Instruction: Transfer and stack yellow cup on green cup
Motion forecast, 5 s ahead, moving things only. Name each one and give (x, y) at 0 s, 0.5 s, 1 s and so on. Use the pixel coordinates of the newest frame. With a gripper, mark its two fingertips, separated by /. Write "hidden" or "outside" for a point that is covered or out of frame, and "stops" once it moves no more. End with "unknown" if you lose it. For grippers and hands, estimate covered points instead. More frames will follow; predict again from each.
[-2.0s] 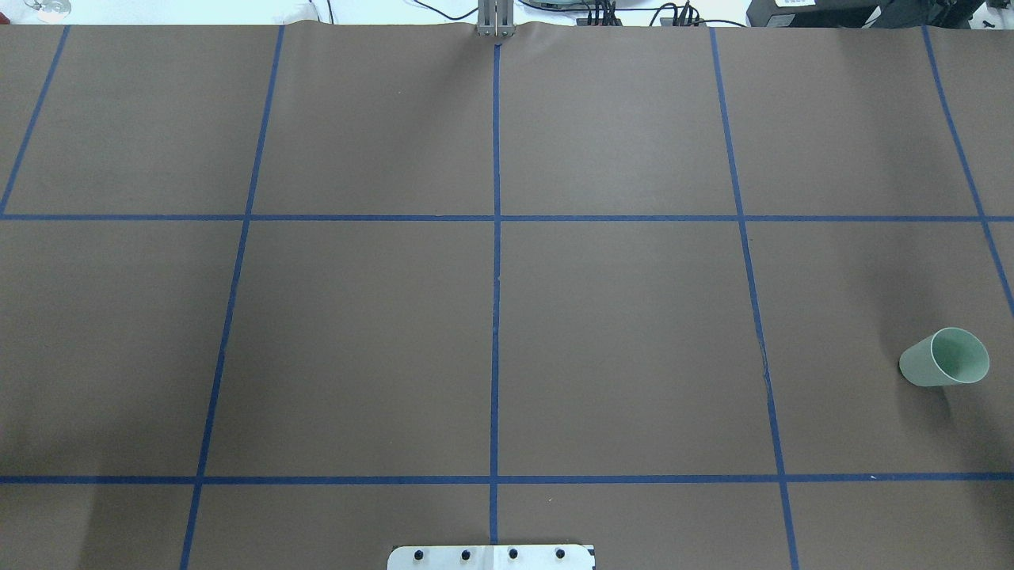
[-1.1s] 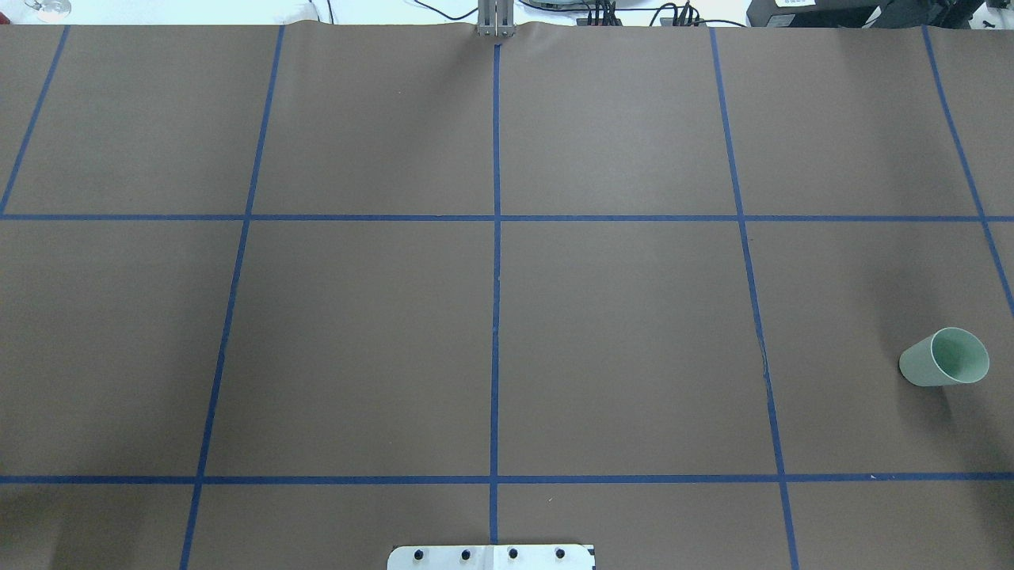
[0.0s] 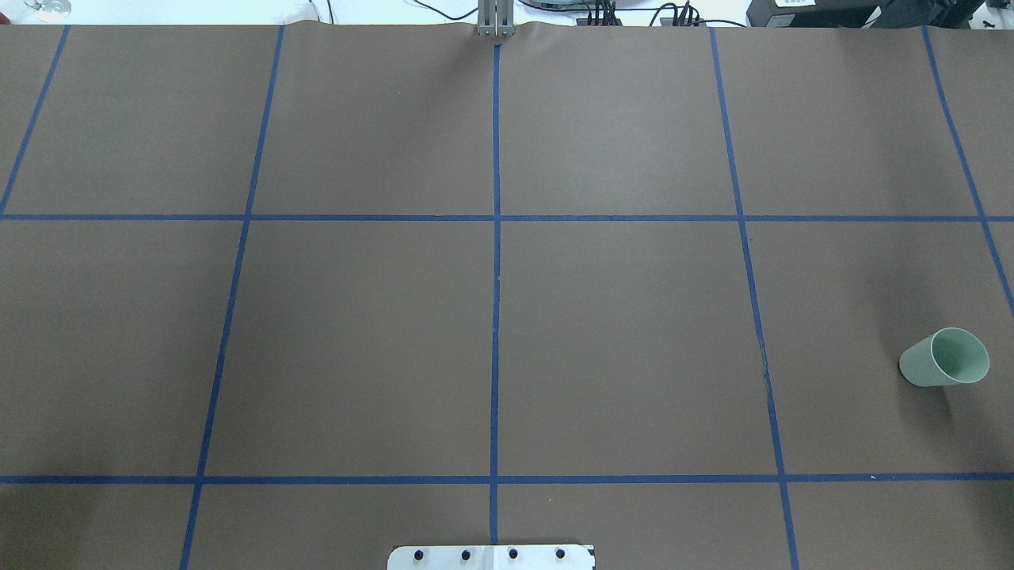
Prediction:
yellow cup: hidden hidden hidden hidden hidden hidden (119, 110) (311, 119) (428, 179) (524, 252) (542, 269)
robot's left gripper: outside outside outside outside outside outside (114, 103)/(162, 99) (328, 121)/(368, 132) (454, 182)/(486, 211) (522, 245)/(551, 279) (550, 260)/(578, 298)
robot's right gripper: outside outside outside outside outside outside outside outside (943, 226)/(992, 213) (751, 210)/(806, 215) (680, 215)/(738, 221)

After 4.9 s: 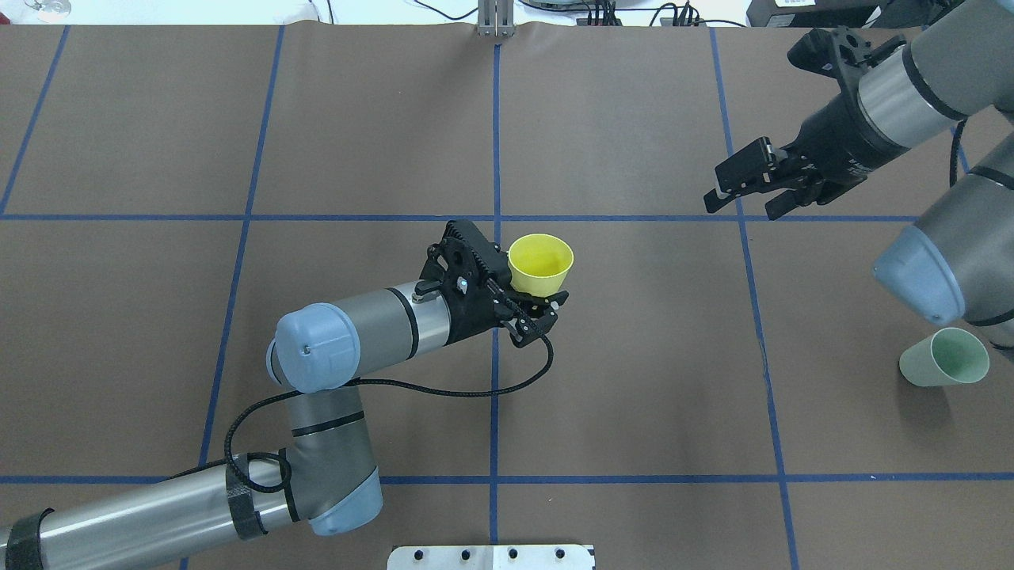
yellow cup: (540, 269) (556, 272) (571, 272) (577, 274) (579, 273) (586, 279) (595, 280) (654, 252) (793, 200) (943, 228) (995, 301)
robot's left gripper: (547, 261)/(575, 298) (558, 259)/(583, 301) (572, 258)/(596, 301) (579, 257)/(604, 300) (582, 257)/(607, 301) (591, 266)/(617, 310) (588, 264)/(623, 326) (590, 261)/(626, 323) (579, 242)/(619, 301) (497, 209)/(543, 254) (379, 172)/(427, 202)
robot's right gripper: (688, 212)/(745, 219) (612, 241)/(673, 250) (576, 258)/(639, 266) (574, 268)/(632, 274) (586, 272)/(617, 276) (596, 275)/(608, 277) (619, 271)/(625, 272) (680, 249)/(683, 249) (826, 195)/(829, 197) (980, 233)/(984, 234) outside

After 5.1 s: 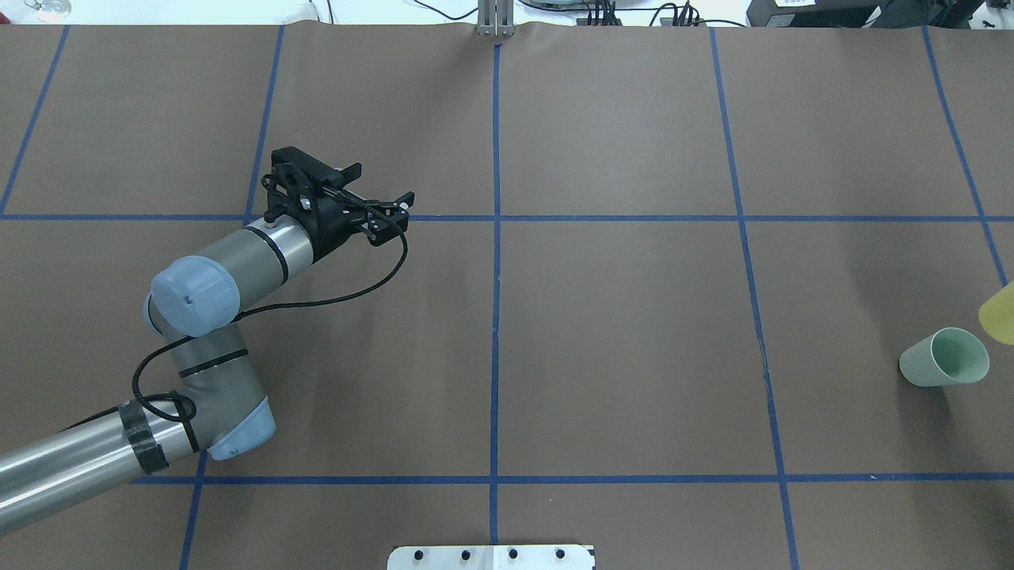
yellow cup: (1003, 314) (1004, 342) (1000, 353) (992, 349) (986, 345) (980, 344) (962, 351) stops
robot's left gripper: (366, 169)/(414, 196) (345, 165)/(393, 184) (347, 166)/(395, 185) (347, 168)/(394, 186) (348, 170)/(396, 188) (349, 169)/(396, 188) (349, 170)/(396, 188) (306, 160)/(355, 177) (180, 128)/(234, 146) outside/(38, 121) outside
robot's right gripper: outside outside outside outside outside outside (1005, 343)/outside (1005, 321)/outside outside outside outside

